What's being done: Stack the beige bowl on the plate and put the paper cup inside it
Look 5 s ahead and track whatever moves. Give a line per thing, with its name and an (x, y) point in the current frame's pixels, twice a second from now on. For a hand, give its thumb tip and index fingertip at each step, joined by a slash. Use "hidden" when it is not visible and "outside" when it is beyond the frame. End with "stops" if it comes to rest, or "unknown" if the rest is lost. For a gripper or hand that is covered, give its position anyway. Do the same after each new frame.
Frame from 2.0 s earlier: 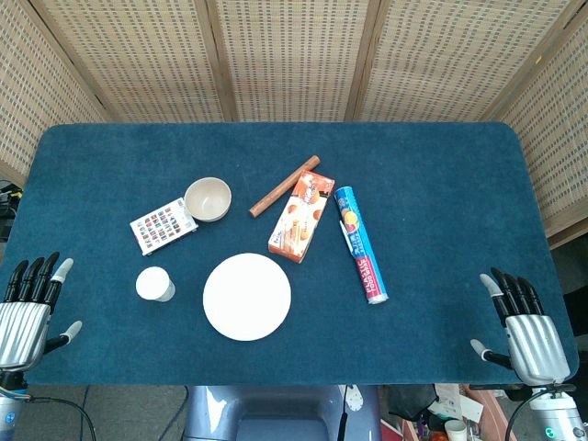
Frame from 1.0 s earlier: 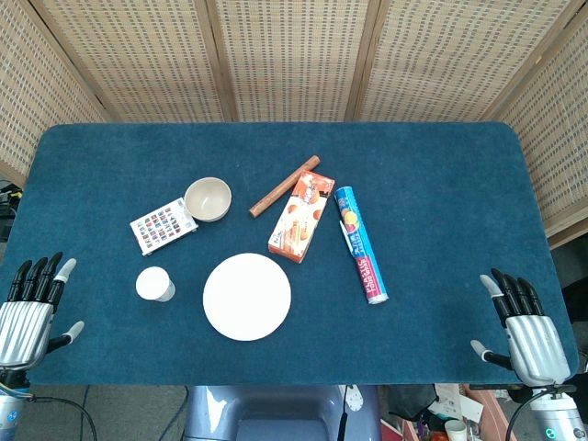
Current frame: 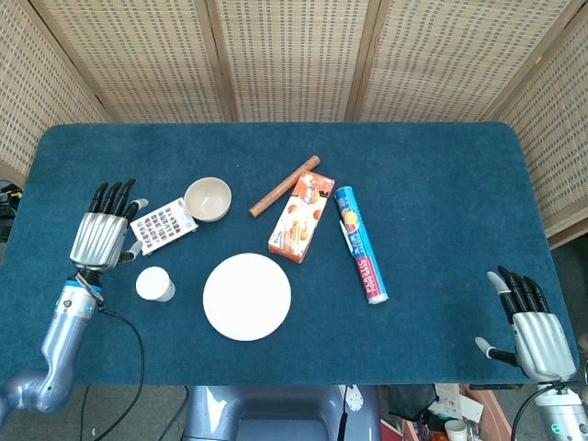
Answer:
beige bowl: (208, 199) (208, 199) (208, 199) (208, 199) (208, 199) (210, 197) (221, 211) (232, 257) (237, 276) (245, 285) (248, 287)
left robot hand: (141, 243)/(147, 202) (169, 237)/(175, 200) (193, 228)/(196, 200) (201, 223)/(207, 199) (201, 221)/(206, 201) (198, 219)/(203, 197) (203, 235)/(209, 215) (209, 281)/(217, 262) (216, 299)/(224, 281) (225, 307)/(234, 289) (229, 310)/(238, 292)
right robot hand: (477, 339)/(489, 273) (485, 334)/(501, 268) (491, 332)/(510, 266) (494, 331)/(514, 266) (492, 331)/(512, 266) stops

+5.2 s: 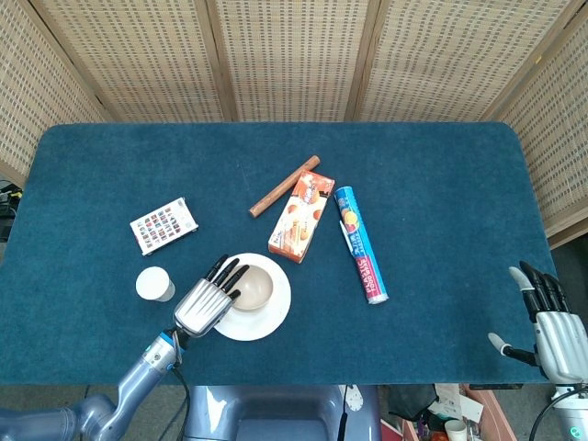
white paper cup: (155, 284) (155, 284) (155, 284) hidden (155, 284) (155, 284) (156, 284) (158, 283) (167, 280) (195, 280) (223, 286)
left robot hand: (230, 311)/(239, 292) (226, 316)/(238, 294) (208, 315)/(220, 290) (166, 303)/(174, 279) (140, 300)/(146, 278) (139, 302)/(145, 280) (140, 302)/(146, 282) (150, 299)/(155, 282) (155, 301)/(161, 280) (181, 300)/(190, 279) (209, 303)/(222, 281)

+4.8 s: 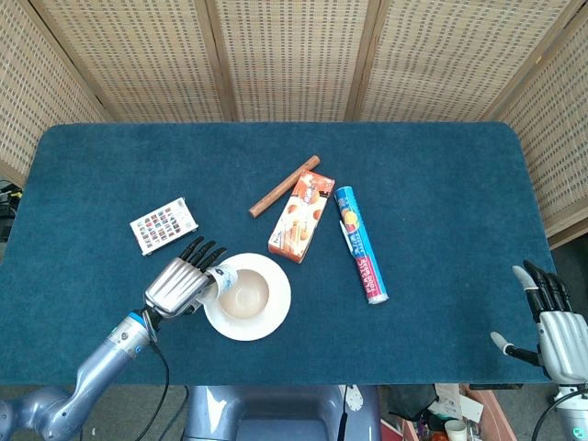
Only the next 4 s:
white paper cup: (217, 284) (232, 289) (241, 294) (244, 296) (245, 296) (243, 295) stops
left robot hand: (202, 301)/(214, 280) (218, 306)/(232, 282) (227, 311)/(244, 287) (233, 314)/(252, 287) (235, 314)/(254, 286) (233, 313)/(253, 283) (231, 312)/(252, 281) (230, 304)/(250, 272) (228, 294)/(245, 264)

